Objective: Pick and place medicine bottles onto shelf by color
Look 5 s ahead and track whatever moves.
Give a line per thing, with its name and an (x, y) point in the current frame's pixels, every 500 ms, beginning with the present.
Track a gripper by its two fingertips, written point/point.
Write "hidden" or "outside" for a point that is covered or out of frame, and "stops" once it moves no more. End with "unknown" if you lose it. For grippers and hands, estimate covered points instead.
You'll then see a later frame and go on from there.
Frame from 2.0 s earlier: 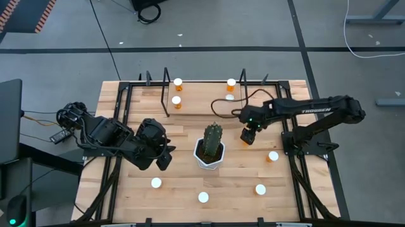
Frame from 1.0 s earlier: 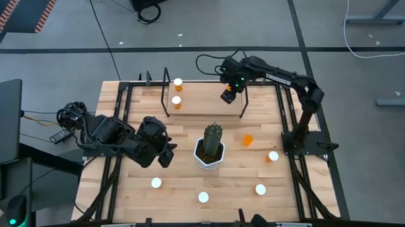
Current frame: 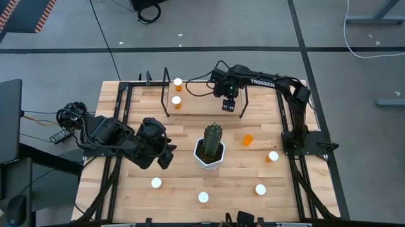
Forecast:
robot's right gripper: (228, 105)/(230, 97) (226, 103)/(231, 96) (226, 105)/(232, 99) (226, 106)/(232, 100) (224, 104)/(229, 99) (224, 103)/(228, 100) (225, 103)/(226, 103) (223, 105)/(224, 103) (222, 105)/(224, 101) (223, 106)/(224, 105) (217, 95)/(217, 95)

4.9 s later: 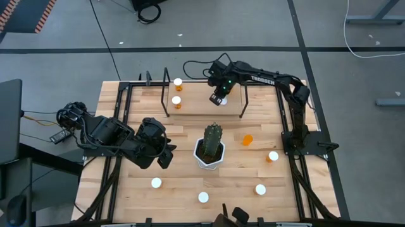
white bottle cap: (223, 101) hidden hidden hidden hidden (201, 72) (212, 67) (223, 62) (227, 60) (226, 61) (226, 63)
robot's left gripper: (171, 141)/(176, 147) (171, 141)/(177, 147) (174, 142)/(180, 147) (174, 142)/(180, 147) (174, 142)/(180, 147) (176, 119)/(182, 126) (193, 74)/(203, 86) (215, 58)/(228, 77) (216, 47)/(231, 68) (222, 48)/(235, 69) (226, 54)/(236, 72)
robot's right gripper: (217, 97)/(217, 97) (222, 105)/(224, 102) (222, 106)/(224, 104) (222, 105)/(222, 105) (214, 96)/(214, 96) (202, 73)/(202, 73) (222, 61)/(222, 61) (232, 60)/(232, 60) (231, 59)/(231, 59) (230, 62)/(230, 62) (229, 62)/(229, 62)

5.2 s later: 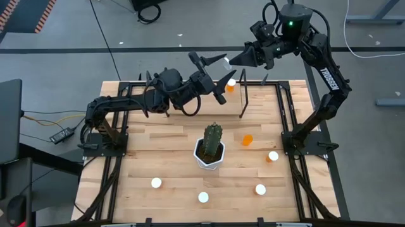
white bottle cap: (227, 63) (227, 63) (227, 64) (224, 71) (221, 77) (221, 77) (221, 78) (221, 78) (222, 77) (223, 76) (225, 74)
robot's left gripper: (227, 55)/(236, 70) (227, 56)/(235, 68) (226, 55)/(233, 68) (221, 60)/(227, 72) (220, 69)/(225, 80) (220, 69)/(225, 81) (220, 70)/(226, 82) (220, 70)/(226, 82) (220, 70)/(226, 82) (222, 66)/(228, 78) (223, 62)/(231, 75)
robot's right gripper: (229, 62)/(229, 62) (229, 63)/(229, 63) (229, 60)/(229, 60) (232, 66)/(232, 65) (226, 76)/(228, 72) (221, 75)/(223, 70) (217, 83)/(219, 79) (216, 82)/(218, 78) (217, 81)/(217, 80) (223, 76)/(223, 75) (225, 73)/(225, 73)

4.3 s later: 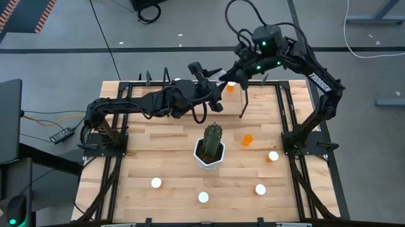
white bottle cap: (223, 76) (224, 75) (226, 73) (226, 71) (225, 71) (226, 73) (227, 76) (226, 78) (224, 75) (217, 73) (212, 73)
robot's left gripper: (221, 70)/(227, 82) (223, 63)/(230, 76) (223, 64)/(232, 77) (222, 63)/(232, 76) (224, 66)/(232, 78) (222, 65)/(231, 77) (223, 65)/(232, 78) (224, 66)/(232, 78) (222, 65)/(230, 76) (215, 62)/(224, 73) (207, 64)/(215, 74)
robot's right gripper: (220, 77)/(220, 77) (224, 73)/(224, 73) (225, 73)/(225, 73) (223, 73)/(223, 73) (223, 72)/(223, 72) (225, 76)/(225, 75) (225, 79)/(224, 79) (225, 82)/(225, 82) (224, 78)/(223, 78) (225, 74)/(222, 72) (221, 72)/(220, 65)

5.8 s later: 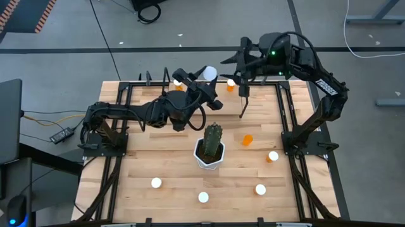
white bottle cap: (210, 73) (220, 88) (227, 114) (228, 136) (222, 137) (220, 133) (218, 133) (216, 132) (216, 127) (222, 108) (229, 96)
robot's left gripper: (206, 66)/(216, 75) (214, 77)/(223, 86) (234, 117)/(236, 128) (232, 132)/(230, 140) (226, 142)/(221, 148) (226, 130)/(221, 134) (223, 134)/(217, 137) (221, 135)/(215, 136) (222, 128)/(217, 130) (226, 109)/(222, 110) (229, 99)/(226, 98)
robot's right gripper: (220, 76)/(220, 64) (227, 74)/(227, 62) (254, 109)/(248, 98) (248, 135)/(239, 125) (236, 142)/(223, 128) (227, 142)/(215, 128) (223, 142)/(212, 127) (220, 142)/(209, 127) (219, 135)/(211, 120) (219, 114)/(217, 101) (219, 97)/(220, 88)

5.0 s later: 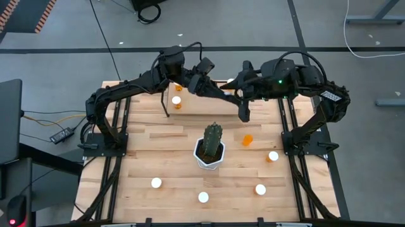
white bottle cap: (229, 96) (229, 83) (230, 72) (235, 63) (233, 62) (233, 61) (234, 62) (234, 62) (234, 62) (235, 63) (237, 64)
robot's left gripper: (229, 99)/(226, 98) (231, 87)/(229, 85) (233, 71)/(232, 70) (235, 63)/(233, 60) (234, 58)/(231, 52) (236, 61)/(234, 55) (236, 62)/(235, 55) stops
robot's right gripper: (219, 97)/(220, 88) (221, 84)/(222, 83) (226, 73)/(226, 72) (229, 63)/(230, 62) (228, 61)/(228, 60) (228, 58)/(229, 57) (228, 58)/(229, 57) (227, 59)/(228, 58) (226, 59)/(227, 58) (227, 61)/(227, 60) (227, 69)/(228, 66)

